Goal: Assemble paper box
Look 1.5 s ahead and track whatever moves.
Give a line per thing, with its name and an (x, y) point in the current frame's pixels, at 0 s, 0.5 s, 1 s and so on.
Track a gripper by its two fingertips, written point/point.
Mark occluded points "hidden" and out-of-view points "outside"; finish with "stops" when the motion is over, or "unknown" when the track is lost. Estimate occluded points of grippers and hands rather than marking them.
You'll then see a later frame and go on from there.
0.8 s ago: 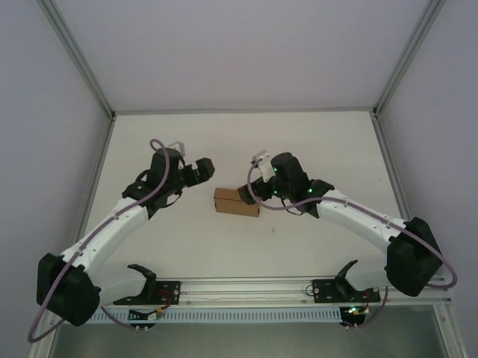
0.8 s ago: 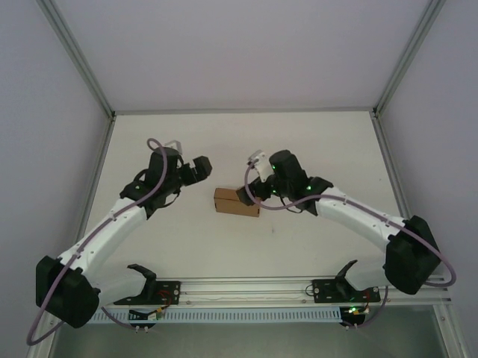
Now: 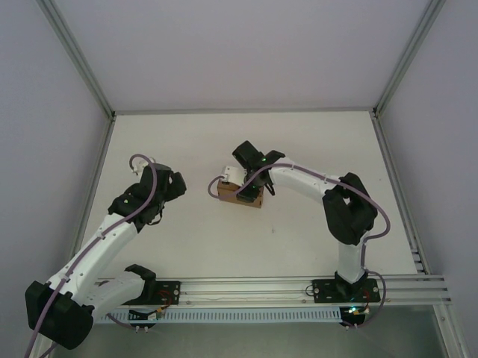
robot's left gripper: (146, 186)/(173, 177) (143, 187)/(171, 177) (137, 184)/(165, 173) (135, 188)/(161, 180)
robot's right gripper: (242, 194)/(245, 183) (246, 190)/(247, 172) (258, 197)/(270, 172) (314, 180)/(341, 178)

